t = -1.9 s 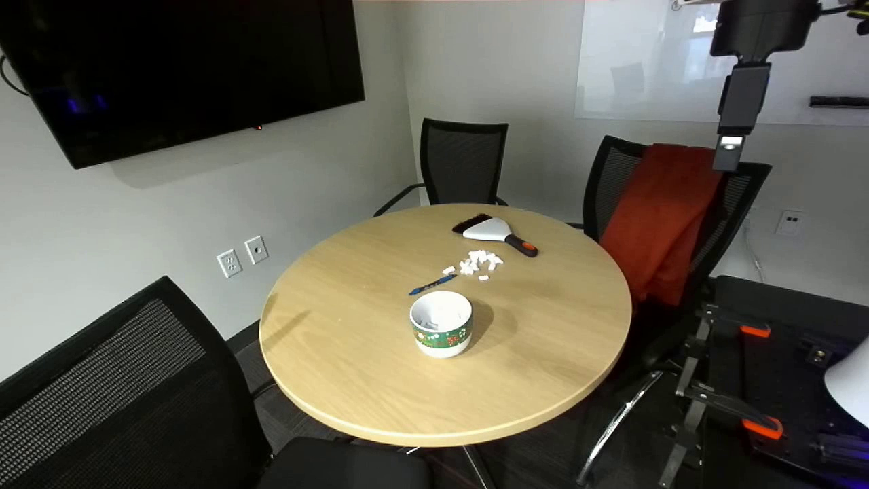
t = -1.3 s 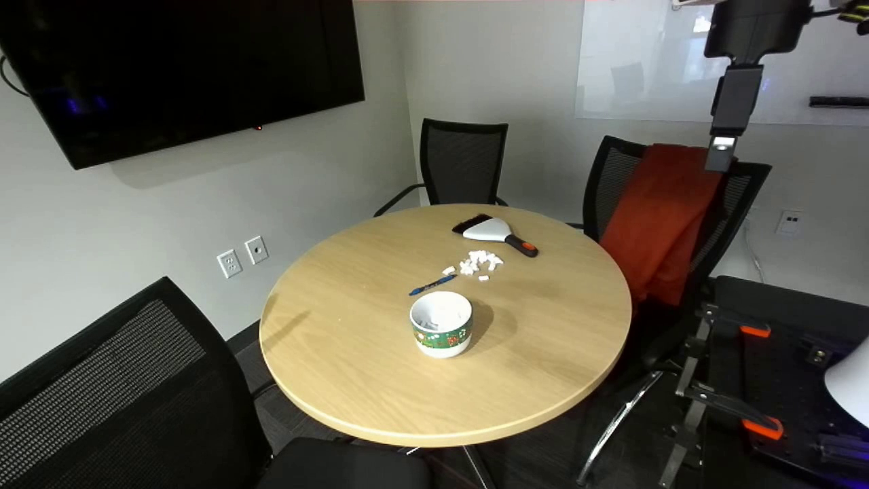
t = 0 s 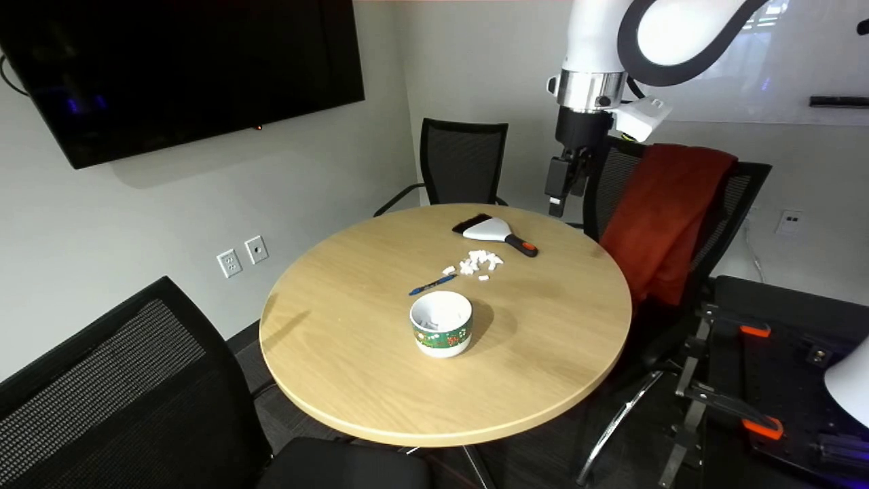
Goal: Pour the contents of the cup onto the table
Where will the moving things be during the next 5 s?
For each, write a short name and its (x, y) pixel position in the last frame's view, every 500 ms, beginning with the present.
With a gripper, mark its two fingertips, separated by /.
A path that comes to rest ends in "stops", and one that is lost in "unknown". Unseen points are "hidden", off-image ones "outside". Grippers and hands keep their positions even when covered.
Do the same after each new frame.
gripper: (574, 195)/(555, 214) (550, 209)/(531, 227) (517, 248)/(498, 269) (515, 252)/(496, 273) (505, 263)/(482, 281) (498, 272)/(470, 289) (498, 277)/(469, 294) (496, 282)/(467, 300) (492, 289)/(461, 305) stops

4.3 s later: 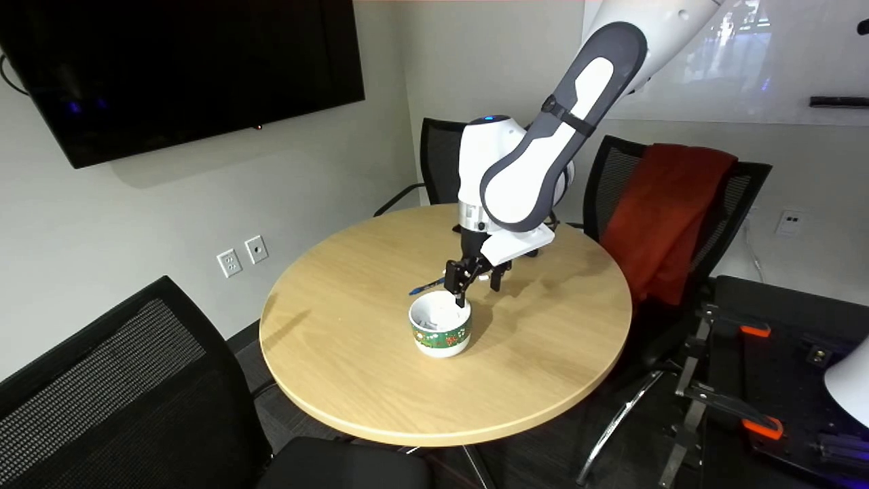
white cup with green patterned band: (440, 323) (441, 323) (442, 322) (444, 320) (449, 314) (466, 295) (485, 265) (491, 253) (494, 244) (504, 225) (513, 209)
small white pieces: (439, 330) (440, 330) (441, 329) (442, 327) (448, 321) (465, 302) (485, 273) (492, 261) (495, 254) (497, 257) (494, 280)
gripper: (493, 289)/(461, 304) (492, 290)/(460, 305) (486, 298)/(460, 311) (472, 306)/(464, 310) (470, 306)/(467, 308) (486, 279)/(483, 281) (499, 239)/(497, 243) (498, 227)/(498, 231) (501, 220)/(501, 225) (505, 194)/(505, 199) (506, 188)/(507, 192)

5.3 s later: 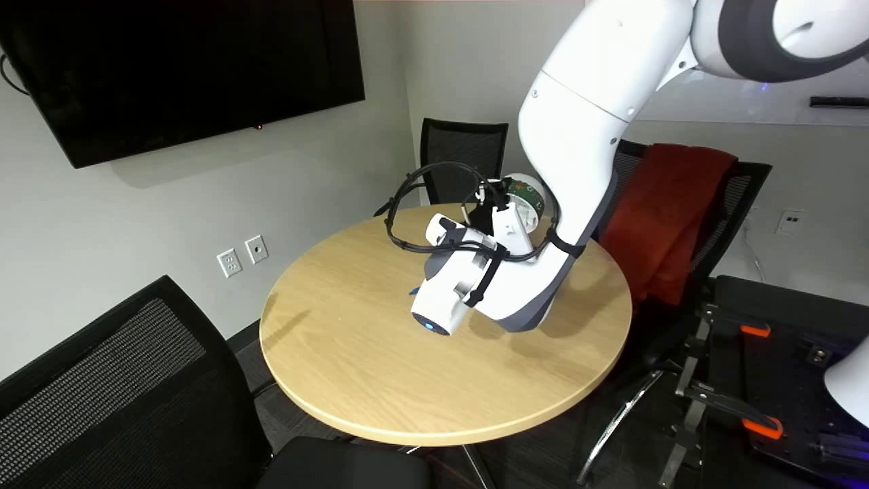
white cup with green patterned band: (517, 202) (508, 195) (500, 189) hidden hidden hidden (433, 237) (425, 256) (399, 287) (375, 306) (364, 311)
gripper: (508, 182)/(509, 185) (504, 177)/(505, 180) (496, 174)/(498, 177) (493, 167)/(494, 170) (487, 157)/(488, 161) (461, 184)/(460, 188) (438, 215)/(437, 219) (444, 225)/(442, 229) (409, 270)/(407, 274) (394, 286)/(391, 289) (384, 289)/(381, 292)

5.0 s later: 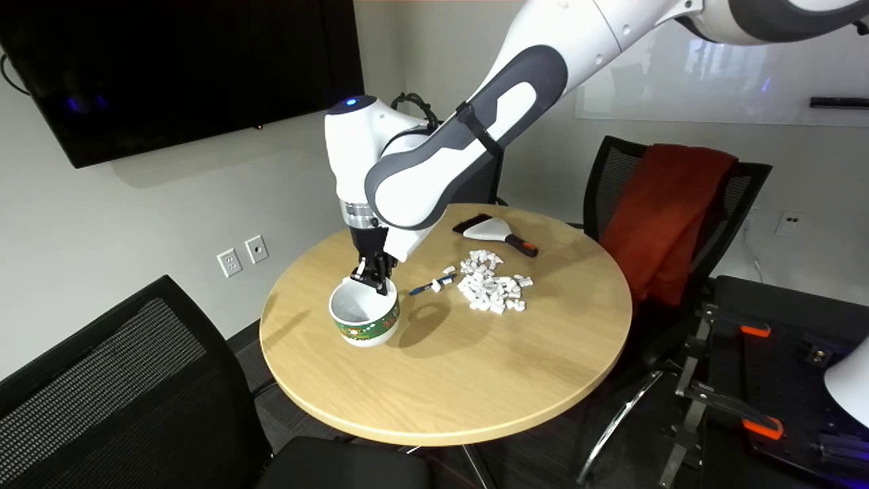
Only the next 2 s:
white cup with green patterned band: (364, 311) (366, 326) (368, 334) stops
gripper: (384, 289)/(381, 292) (384, 305)/(382, 309) (386, 313)/(384, 316) (388, 312)/(383, 319) (389, 292)/(374, 316)

